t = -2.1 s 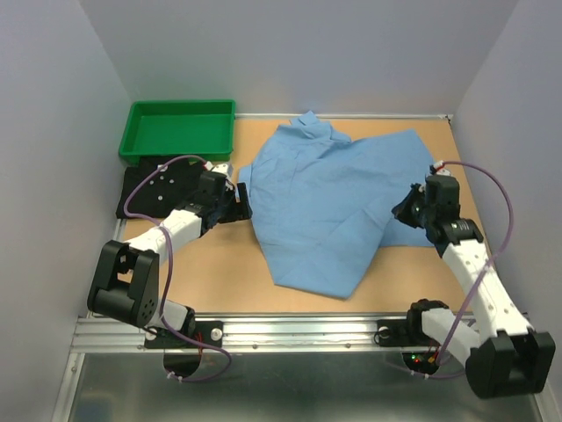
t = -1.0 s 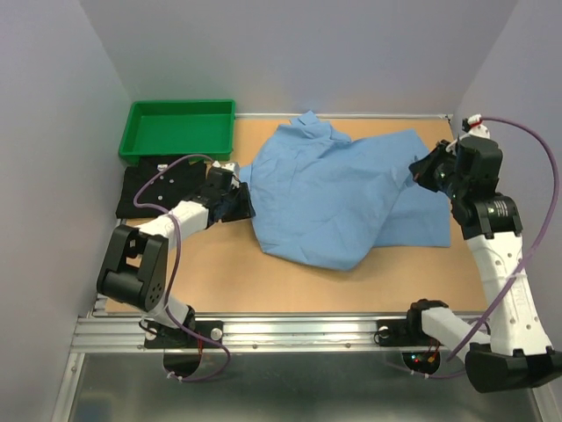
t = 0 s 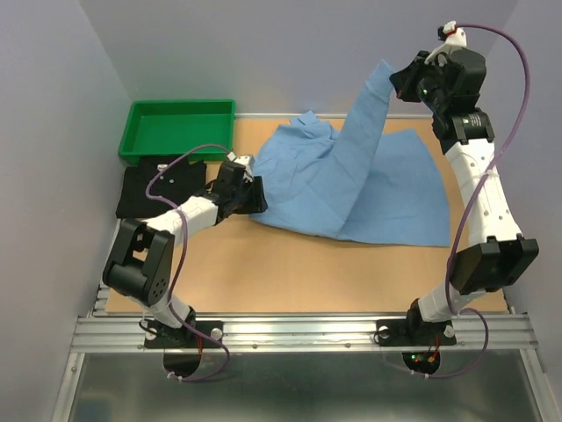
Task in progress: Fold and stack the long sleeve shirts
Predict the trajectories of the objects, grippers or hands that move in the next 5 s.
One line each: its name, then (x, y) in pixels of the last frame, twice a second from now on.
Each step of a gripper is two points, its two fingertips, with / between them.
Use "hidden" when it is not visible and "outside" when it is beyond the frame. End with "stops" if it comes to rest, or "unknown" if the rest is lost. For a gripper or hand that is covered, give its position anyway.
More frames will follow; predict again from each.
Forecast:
light blue long sleeve shirt: (350, 179) (345, 179) (342, 174) (338, 171) (339, 173) (341, 176) stops
robot's left gripper: (252, 206)/(267, 205) (250, 202)/(268, 201) (248, 209)/(266, 207) (241, 208)/(260, 206) (239, 212)/(258, 210) (238, 213)/(257, 211) (243, 212)/(262, 209) (262, 197)/(280, 198) (243, 214)/(262, 211) stops
robot's right gripper: (391, 75)/(391, 75) (357, 89)/(357, 89) (336, 64)/(336, 64) (322, 54)/(322, 54) (321, 63)/(321, 63) (354, 60)/(358, 60) (378, 110)/(401, 115) (433, 197)/(453, 214) (439, 226)/(449, 238) (437, 231)/(441, 236) (445, 221)/(445, 221)

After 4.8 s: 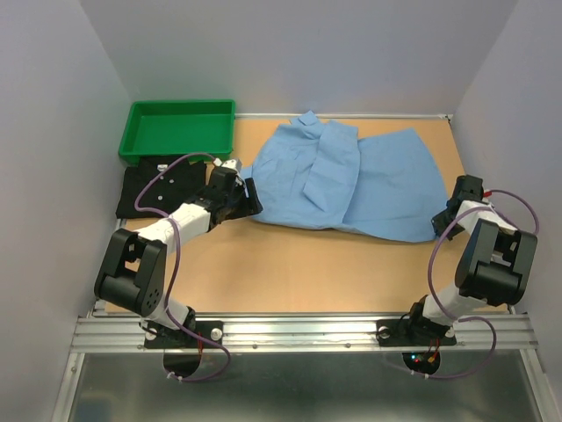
light blue long sleeve shirt: (343, 179) (345, 177) (346, 175) (350, 178) (351, 178) (347, 182) (342, 186) (339, 189) (338, 190) (336, 186) (333, 182)
robot's left gripper: (244, 211)/(262, 208) (243, 212)/(261, 208) (248, 214)/(266, 210) (253, 214)/(269, 209) (257, 215)/(274, 211) (266, 221)/(266, 221) (254, 229)/(254, 229) (250, 232)/(250, 232) stops
robot's right gripper: (440, 233)/(440, 233) (452, 200)/(452, 200) (442, 187)/(443, 188) (437, 170)/(447, 180) (446, 163)/(468, 181) (441, 203)/(461, 224) (442, 219)/(460, 241) (438, 231)/(454, 252) (441, 239)/(446, 246) (446, 218)/(446, 218) (434, 197)/(434, 197)

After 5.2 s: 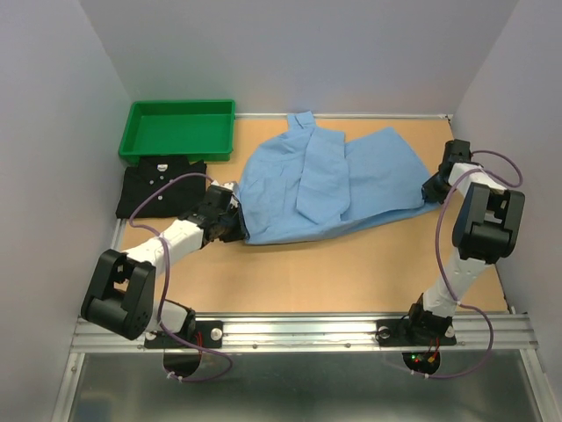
robot's left gripper: (245, 236)/(249, 235) (249, 189)/(267, 186) (299, 197)/(314, 198) (300, 202)/(315, 202) (303, 204)/(313, 204) (309, 203)/(309, 203) (301, 175)/(301, 175) (292, 167)/(292, 167) (266, 158)/(289, 159) (260, 213)/(274, 214) (253, 235)/(264, 234)
robot's right gripper: (428, 200)/(428, 200) (419, 188)/(435, 203) (419, 187)/(435, 203) (419, 188)/(435, 204) (419, 188)/(435, 204) (419, 188)/(435, 204) (420, 188)/(437, 204) (423, 187)/(443, 205) (424, 165)/(445, 184) (402, 190)/(416, 206) (400, 198)/(412, 214)

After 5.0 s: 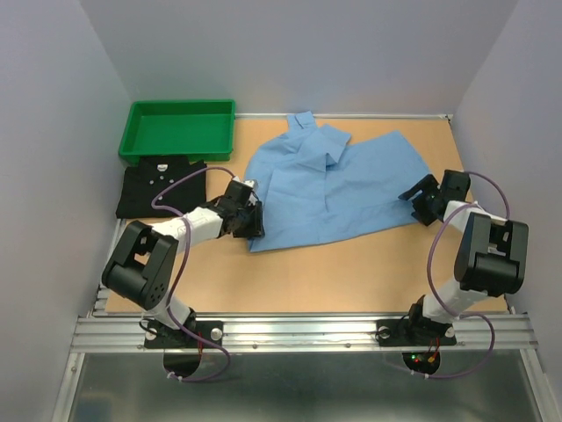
light blue long sleeve shirt: (332, 188) (328, 199) stops
robot's left gripper: (252, 235)/(264, 234) (238, 241)/(252, 239) (216, 211)/(242, 207) (207, 209)/(234, 205) (205, 209)/(232, 205) (205, 209)/(232, 205) (206, 208)/(233, 204) (206, 207)/(232, 203) (204, 206)/(231, 201) (212, 205)/(238, 202) (261, 219)/(282, 220)
robot's right gripper: (400, 198)/(412, 214) (387, 215)/(403, 231) (367, 145)/(382, 154) (349, 148)/(358, 154) (340, 137)/(347, 142) (335, 140)/(335, 140) (306, 101)/(306, 101) (289, 111)/(289, 111) (314, 199)/(315, 197) (343, 218)/(360, 216) (358, 219)/(377, 228)

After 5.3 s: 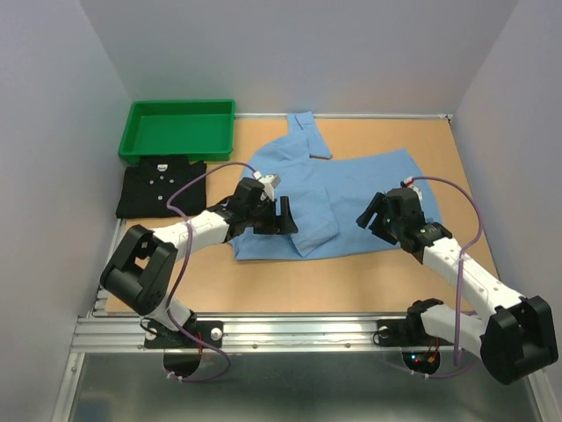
robot's left gripper: (279, 229)/(297, 229) (295, 230)/(303, 230) (316, 195)/(316, 195) (341, 138)/(341, 138) (388, 164)/(388, 164) (386, 186)/(408, 189) (312, 175)/(334, 172) (255, 198)/(278, 197) (242, 219)/(265, 217) stops
robot's right gripper: (359, 219)/(377, 229) (359, 221)/(376, 231) (366, 211)/(384, 222) (387, 177)/(406, 192) (414, 171)/(433, 189) (425, 172)/(447, 191) (382, 193)/(405, 204) (375, 220)/(391, 224) (381, 215)/(395, 218) (411, 212)/(424, 217) (421, 201)/(436, 210)

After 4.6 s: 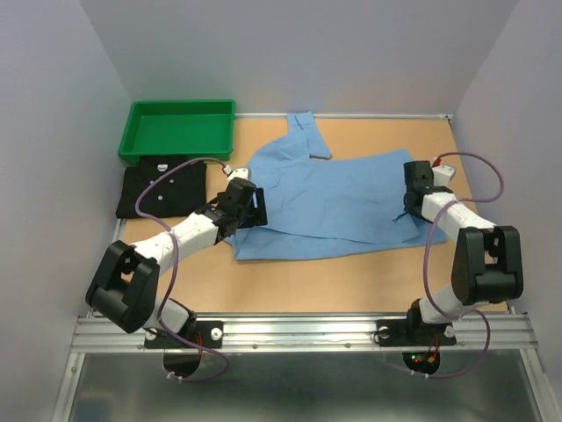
light blue long sleeve shirt: (327, 201) (327, 201) (327, 201) (331, 200) (339, 207) (340, 208) (338, 208) (332, 218) stops
robot's left gripper: (241, 218)/(264, 216) (245, 217)/(267, 216) (275, 220)/(282, 220) (264, 230)/(270, 228) (253, 240)/(260, 239) (241, 213)/(264, 209) (249, 216)/(268, 212) (236, 245)/(253, 240) (234, 203)/(255, 200) (246, 164)/(265, 165) (246, 178)/(263, 180)
robot's right gripper: (420, 211)/(434, 217) (407, 194)/(422, 202) (371, 208)/(381, 216) (399, 217)/(407, 229) (412, 229)/(421, 244) (371, 205)/(390, 211) (331, 227)/(349, 226) (322, 254)/(340, 251) (339, 211)/(366, 209) (392, 170)/(415, 177) (401, 162)/(417, 168)

